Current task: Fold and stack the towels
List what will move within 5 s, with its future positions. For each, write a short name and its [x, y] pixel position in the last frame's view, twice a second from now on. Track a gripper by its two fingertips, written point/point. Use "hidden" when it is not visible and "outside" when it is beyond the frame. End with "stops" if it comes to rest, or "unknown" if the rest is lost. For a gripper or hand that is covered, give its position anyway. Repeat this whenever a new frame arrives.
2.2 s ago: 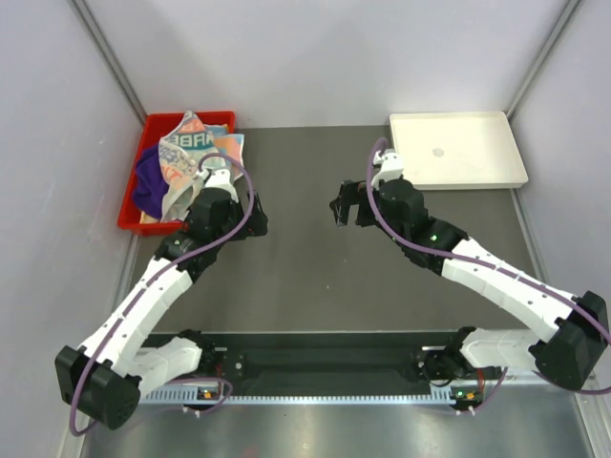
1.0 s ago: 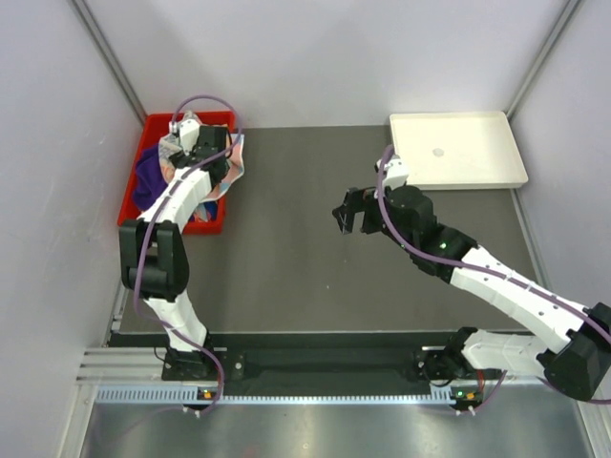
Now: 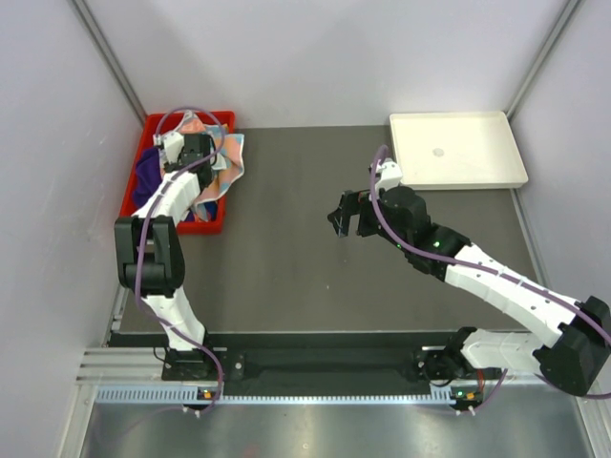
rabbit print towel: [188, 162] [189, 162] [190, 162] [190, 162] [201, 164] [278, 205] [321, 256] [332, 271] stops
robot's left gripper: [183, 189]/[187, 186] [175, 188]/[189, 178] [153, 194]/[171, 180] [174, 184]/[174, 184] [226, 154]/[226, 154] [310, 212]/[310, 212] [365, 290]/[365, 290] [327, 262]/[345, 264] [276, 231]/[288, 225] [265, 239]/[278, 231] [266, 234]/[275, 228]
robot's right gripper: [330, 214]/[361, 208] [330, 214]/[361, 207] [327, 216]/[358, 209] [328, 218]/[358, 211] [328, 211]/[360, 204] [363, 189]/[396, 189] [373, 185]/[406, 188] [358, 200]/[387, 203] [340, 192]/[361, 197] [332, 195]/[347, 200] [329, 195]/[341, 200]

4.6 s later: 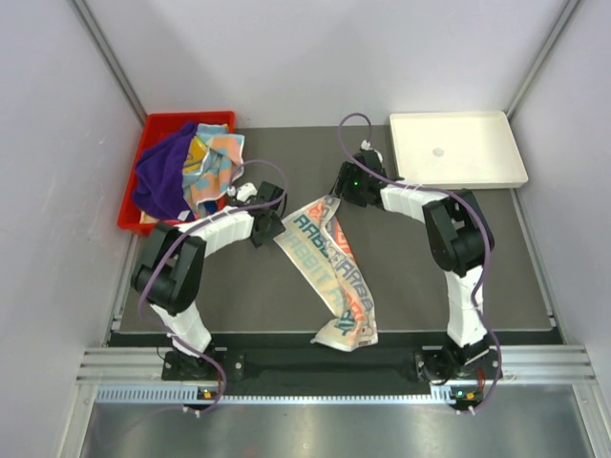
robot's left gripper: [264, 241]/[276, 233] [267, 232]/[274, 228] [270, 223]/[270, 223] [270, 207]/[270, 207] stops

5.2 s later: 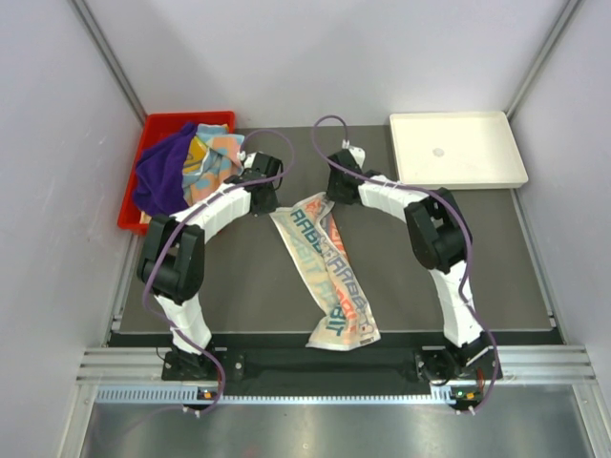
rabbit print towel: [328, 269] [328, 269] [327, 265] [327, 227] [329, 209] [326, 204] [327, 213] [327, 217] [328, 220] [328, 240] [328, 248]
robot's left gripper: [268, 210]/[268, 210] [269, 209]/[269, 209] [267, 200]/[267, 200] [259, 153]/[259, 153] [259, 154]/[259, 154] [249, 141]/[249, 141] [270, 120]/[270, 120] [282, 141]/[282, 141] [280, 145]/[280, 145] [289, 195]/[289, 195] [290, 224]/[290, 224]
robot's right gripper: [329, 197]/[337, 199] [328, 198]/[329, 199] [346, 187]/[346, 187] [377, 136]/[377, 136] [404, 143]/[404, 143] [412, 138]/[412, 138] [378, 118]/[378, 118] [364, 138]/[364, 138] [369, 140]/[369, 140] [375, 183]/[375, 183] [371, 217]/[371, 217]

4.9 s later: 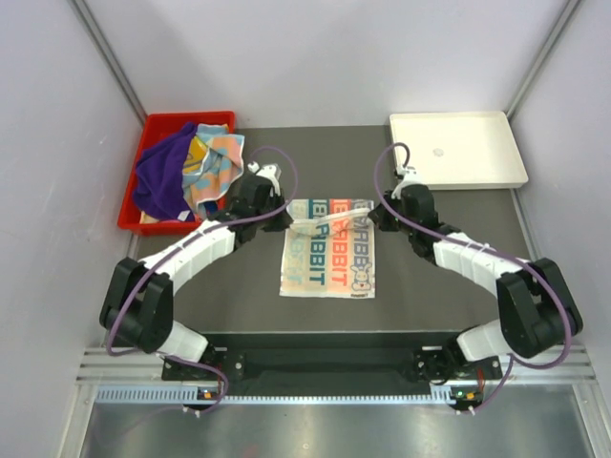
robot's left gripper: [290, 220]/[290, 220] [283, 234]/[283, 234] [283, 241]/[283, 241] [281, 253]/[281, 253] [281, 260]/[281, 260] [282, 265]/[282, 265] [282, 275]/[282, 275] [279, 274]/[279, 274] [279, 282]/[279, 282] [276, 276]/[282, 276] [287, 256]/[291, 255]
robot's right gripper: [371, 213]/[371, 213] [372, 226]/[372, 226] [373, 238]/[373, 238] [373, 247]/[373, 247] [374, 253]/[374, 253] [375, 262]/[375, 262] [375, 267]/[375, 267] [374, 267]/[374, 267] [373, 275]/[377, 275] [373, 270]/[381, 271] [360, 245]/[367, 246]

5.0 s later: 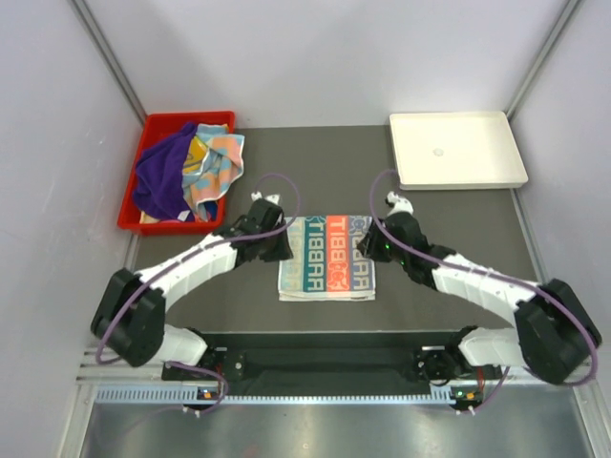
rabbit print towel: [327, 259] [327, 259] [331, 252] [335, 248] [325, 248] [330, 255] [332, 255] [333, 253] stops
robot's left gripper: [287, 256]/[291, 255] [298, 222]/[300, 221] [293, 216]/[295, 215] [286, 213]/[295, 211] [281, 204]/[291, 201] [284, 213]/[293, 211] [291, 216]/[297, 214] [289, 229]/[293, 227] [285, 228]/[288, 227] [284, 219]/[289, 218] [287, 199]/[299, 197]
robot's right gripper: [359, 245]/[367, 246] [333, 222]/[336, 223] [344, 220]/[347, 221] [347, 216]/[350, 217] [322, 214]/[325, 215] [335, 225]/[338, 226] [338, 223]/[341, 224] [346, 218]/[348, 219] [361, 216]/[363, 217] [373, 212]/[376, 214] [386, 215]/[392, 217]

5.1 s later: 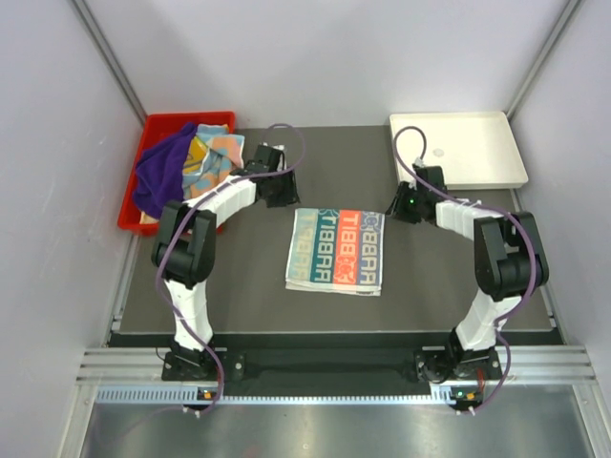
robot's left gripper: [286, 204]/[299, 202] [285, 217]/[297, 215] [287, 216]/[298, 214] [292, 214]/[300, 212] [295, 214]/[299, 213] [296, 214]/[297, 213] [295, 214]/[296, 213] [288, 214]/[295, 212] [286, 214]/[294, 211] [292, 213]/[297, 212] [290, 214]/[292, 213]
robot's right gripper: [386, 213]/[393, 215] [378, 211]/[385, 212] [370, 210]/[375, 211] [363, 208]/[368, 208] [377, 193]/[386, 193] [379, 210]/[388, 210] [378, 219]/[386, 219] [370, 212]/[376, 212] stops

